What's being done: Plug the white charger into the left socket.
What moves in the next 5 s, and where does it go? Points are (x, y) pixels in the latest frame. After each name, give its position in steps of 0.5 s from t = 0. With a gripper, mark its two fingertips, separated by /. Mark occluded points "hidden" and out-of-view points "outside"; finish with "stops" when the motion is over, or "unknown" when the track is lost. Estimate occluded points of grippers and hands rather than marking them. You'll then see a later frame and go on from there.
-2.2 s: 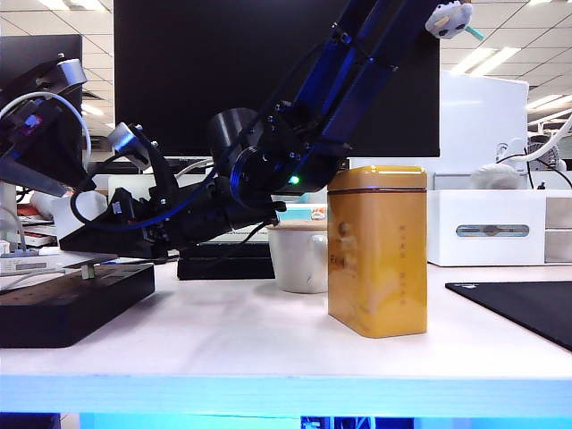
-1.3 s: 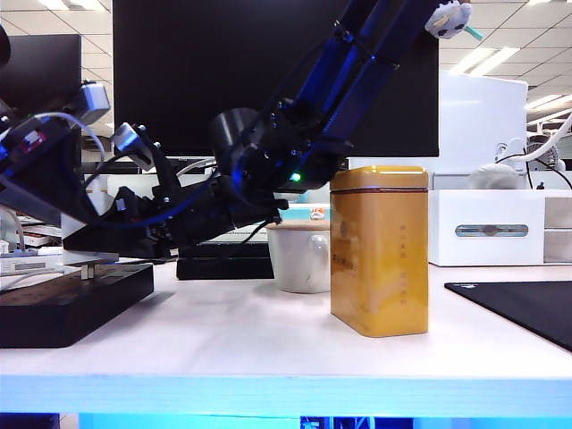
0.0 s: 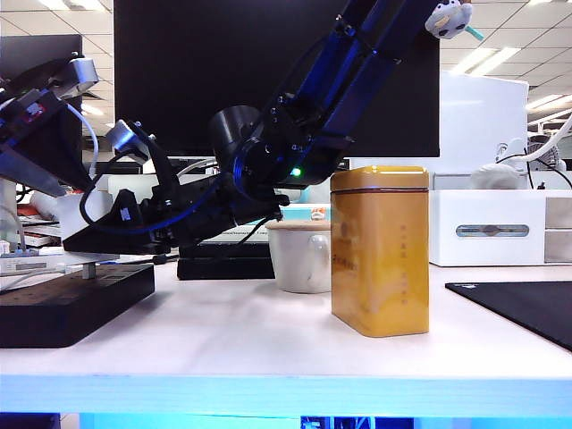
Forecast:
white charger: (88, 228) (88, 228) (87, 228) (85, 229) (83, 229) (84, 229) (87, 228) (106, 219) (101, 222) (95, 226) (95, 231)
robot's left gripper: (69, 200)/(98, 195) (68, 200)/(98, 195) (73, 174)/(106, 168) (72, 175)/(105, 168) (46, 191)/(83, 188) (34, 199)/(73, 199) (76, 198)/(111, 195) (90, 174)/(126, 168) (80, 175)/(118, 172) (80, 175)/(118, 172) (68, 177)/(108, 178)
robot's right gripper: (67, 254)/(81, 255) (69, 259)/(83, 258) (68, 257)/(83, 257) (69, 255)/(85, 256) (74, 265)/(89, 263) (71, 258)/(86, 257) (69, 249)/(84, 250) (84, 232)/(100, 232) (77, 238)/(94, 238) (71, 244)/(88, 245) (71, 254)/(87, 252)

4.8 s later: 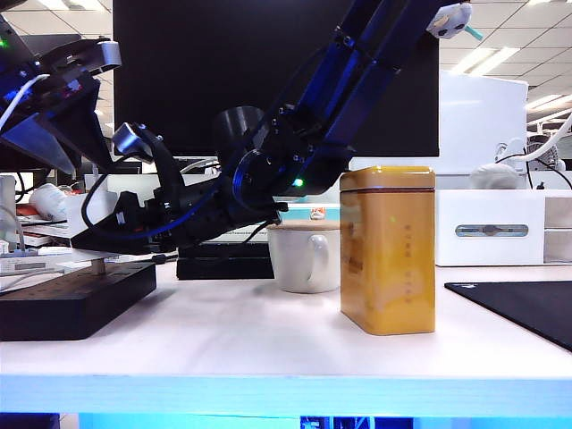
white charger: (94, 226) (96, 237) (97, 238) (102, 238) (102, 238) (104, 238) stops
robot's left gripper: (80, 174)/(118, 171) (52, 181)/(94, 186) (51, 188)/(92, 193) (56, 206)/(97, 210) (88, 207)/(95, 207) (101, 207)/(108, 205) (114, 212)/(121, 210) (110, 213)/(117, 211) (112, 214)/(119, 212) (106, 216)/(113, 214) (106, 216)/(112, 214)
robot's right gripper: (69, 247)/(85, 247) (75, 264)/(91, 261) (78, 265)/(94, 262) (83, 265)/(99, 263) (83, 265)/(99, 263) (83, 264)/(99, 263) (85, 265)/(100, 263) (85, 265)/(102, 264) (89, 265)/(116, 265) (102, 227)/(123, 231) (123, 190)/(125, 190)

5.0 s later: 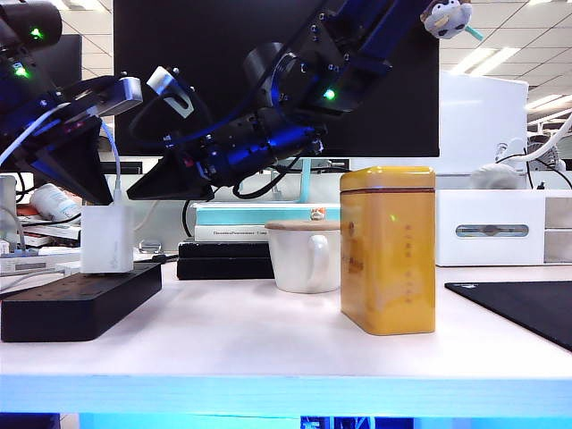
white charger: (107, 240) (106, 240) (104, 240) (105, 240) (105, 244) (91, 236) (67, 211) (79, 240) stops
black power strip: (81, 302) (81, 302) (81, 302) (81, 302) (80, 302) (72, 301) (80, 264) (88, 289) stops
robot's left gripper: (106, 216)/(112, 214) (105, 216)/(112, 214) (100, 217)/(107, 216) (100, 218)/(107, 216) (99, 223)/(106, 221) (84, 198)/(92, 196) (63, 143)/(71, 144) (32, 214)/(45, 218) outside outside outside
robot's right gripper: (123, 190)/(125, 191) (116, 194)/(117, 194) (106, 199)/(108, 199) (112, 206)/(113, 206) (115, 214)/(117, 214) (138, 203)/(139, 203) (152, 126)/(154, 126) (150, 124)/(152, 125) (154, 125)/(155, 125) (154, 125)/(155, 125) (189, 62)/(190, 62)

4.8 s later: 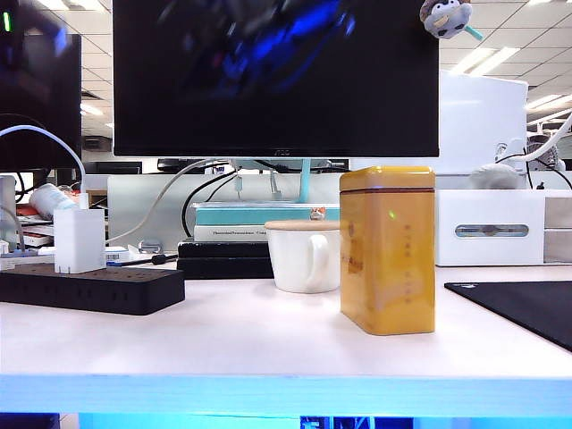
robot's right gripper: (175, 89)/(176, 89) outside outside outside (448, 165)/(450, 165) (489, 269)/(491, 269) (508, 298)/(511, 297) (510, 297)/(512, 297) (509, 248)/(511, 248) (554, 128)/(556, 128) outside

